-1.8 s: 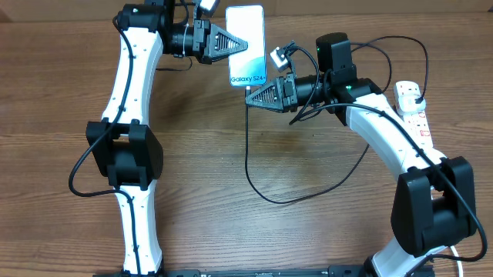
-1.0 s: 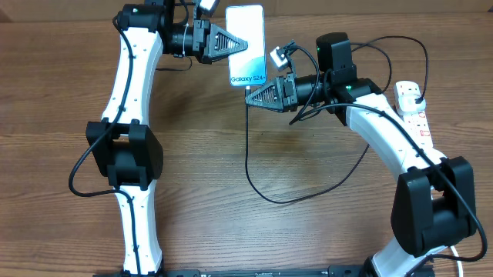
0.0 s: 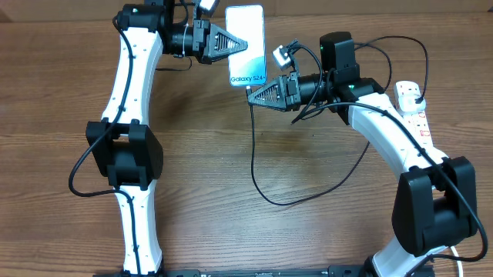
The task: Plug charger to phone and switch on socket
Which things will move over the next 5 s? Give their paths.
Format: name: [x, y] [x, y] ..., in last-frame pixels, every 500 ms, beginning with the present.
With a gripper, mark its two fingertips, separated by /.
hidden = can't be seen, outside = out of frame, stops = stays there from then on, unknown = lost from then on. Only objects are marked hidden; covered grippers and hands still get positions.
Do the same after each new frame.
Galaxy S24+ phone: [246, 45] [245, 45] [243, 44] [242, 44] [239, 42] [232, 36] [204, 43] [227, 59] [245, 31] [244, 30] [250, 31]
plug of black charger cable: [250, 94] [249, 92] [248, 90] [245, 89] [242, 88] [243, 83] [251, 83] [262, 97] [261, 86] [258, 84] [255, 80]
robot's left gripper: [247, 45]/[247, 45] [246, 44]/[246, 44] [245, 44]/[245, 44] [242, 42]/[242, 42] [242, 42]/[242, 42] [236, 34]/[236, 34] [201, 46]/[201, 46] [233, 69]/[233, 69] [243, 31]/[243, 30] [244, 29]/[244, 29] [249, 30]/[249, 30]
robot's right gripper: [250, 100]/[250, 100] [251, 98]/[251, 98] [251, 97]/[251, 97] [250, 92]/[250, 92] [240, 94]/[240, 94] [242, 88]/[242, 88] [251, 93]/[251, 93] [266, 99]/[266, 99] [261, 92]/[261, 92] [257, 88]/[257, 88] [255, 85]/[255, 85]

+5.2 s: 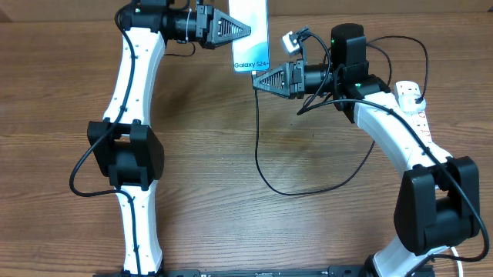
Galaxy S24+ phone: [250, 31] [249, 31] [249, 31] [249, 30] [248, 30] [248, 29] [246, 29] [245, 28] [241, 27] [238, 26] [232, 24]
plug of black charger cable: [254, 79] [254, 79] [253, 79] [252, 79] [251, 78] [250, 77] [249, 77] [248, 76] [245, 74] [241, 73] [238, 70]
robot's left gripper: [249, 30]/[249, 30] [249, 30]/[249, 30] [249, 30]/[249, 30] [249, 30]/[249, 30] [249, 30]/[249, 30] [249, 30]/[249, 30] [247, 29]/[247, 29] [244, 28]/[244, 28] [239, 27]/[239, 26] [238, 26]/[238, 26] [232, 24]/[232, 24]
robot's right gripper: [255, 85]/[255, 85] [255, 85]/[255, 85] [253, 85]/[253, 85] [252, 84]/[252, 84] [251, 82]/[251, 82] [250, 82]/[250, 82] [250, 80]/[250, 80] [250, 79]/[250, 79] [249, 76]/[249, 76] [242, 76]/[242, 76] [242, 72]/[242, 72]

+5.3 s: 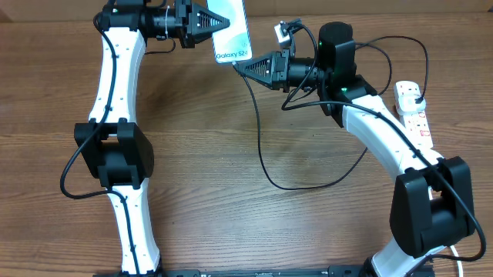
Galaxy S24+ phone: [229, 23] [226, 22] [219, 21] [219, 20] [219, 20] [219, 19] [219, 19] [219, 19] [220, 19] [226, 20] [228, 21]
plug of black charger cable: [236, 68] [231, 67] [228, 62] [227, 63] [227, 64] [226, 64] [226, 64] [227, 63] [228, 64] [232, 65] [236, 65]
robot's left gripper: [229, 23]/[229, 23] [228, 23]/[228, 23] [217, 21]/[217, 20] [218, 21]/[218, 20] [219, 21]/[219, 20] [219, 20]/[219, 20] [219, 20]/[219, 20] [219, 20]/[219, 20] [221, 20]/[221, 20] [226, 22]/[226, 22] [227, 22]/[227, 22]
robot's right gripper: [241, 70]/[241, 70] [230, 73]/[230, 73] [230, 66]/[230, 66] [230, 68]/[230, 68] [229, 68]/[229, 68] [229, 68]/[229, 68] [229, 68]/[229, 68] [229, 67]/[229, 67] [230, 67]/[230, 67] [233, 68]/[233, 68] [240, 67]/[240, 67]

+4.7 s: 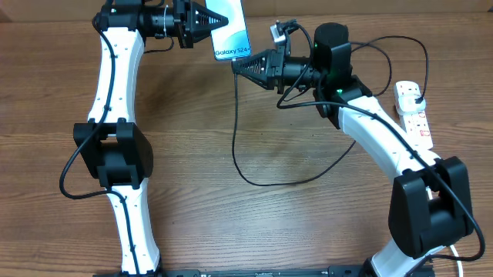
Galaxy S24+ phone: [228, 21] [228, 22] [229, 22] [229, 22] [231, 21] [227, 20] [223, 18] [222, 18] [216, 18] stops
plug of black charger cable: [234, 65] [237, 65] [237, 65] [233, 66] [229, 67] [232, 65] [233, 74] [230, 113] [230, 127] [230, 129] [277, 139]
robot's left gripper: [227, 22]/[227, 22] [229, 22]/[229, 22] [229, 23]/[229, 22] [229, 23]/[229, 22] [233, 24]/[233, 24] [219, 18]/[219, 18] [225, 18]/[225, 17] [222, 15]/[222, 15] [215, 13]/[215, 13] stops
robot's right gripper: [236, 68]/[236, 68] [241, 66]/[241, 66] [240, 66]/[240, 66] [238, 65]/[238, 65] [232, 67]/[232, 67] [236, 63]/[236, 63] [233, 72]/[233, 72] [229, 117]/[229, 117] [231, 127]/[231, 127] [232, 130]/[232, 130] [278, 141]/[278, 141]

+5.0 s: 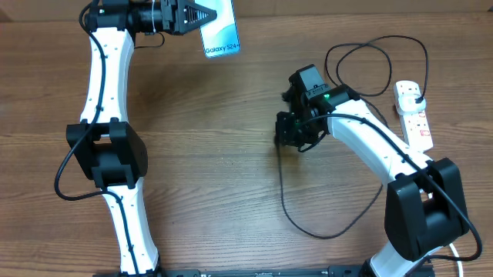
Galaxy S24+ phone: [216, 18] [215, 22] [218, 24] [227, 29] [230, 30] [230, 30] [230, 30] [231, 29] [232, 28] [235, 28] [241, 30]
plug of black charger cable: [277, 139] [299, 154] [299, 156] [298, 157] [298, 157] [298, 157] [294, 155] [283, 150] [272, 145] [263, 134] [258, 115]
robot's left gripper: [215, 14]/[215, 14] [215, 19]/[215, 19] [219, 24]/[219, 24] [230, 29]/[230, 29] [231, 30]/[231, 30] [231, 30]/[231, 30] [231, 30]/[231, 30] [231, 30]/[231, 30] [233, 26]/[233, 26] [235, 27]/[235, 27] [250, 32]/[250, 32]
robot's right gripper: [278, 141]/[278, 141] [295, 152]/[298, 153] [282, 155]/[315, 160] [288, 158]/[308, 163] [292, 161]/[307, 165] [293, 163]/[300, 164] [289, 161]/[300, 163] [293, 164]/[298, 164] [288, 163]/[288, 163] [255, 142]/[255, 142] [251, 128]/[251, 128]

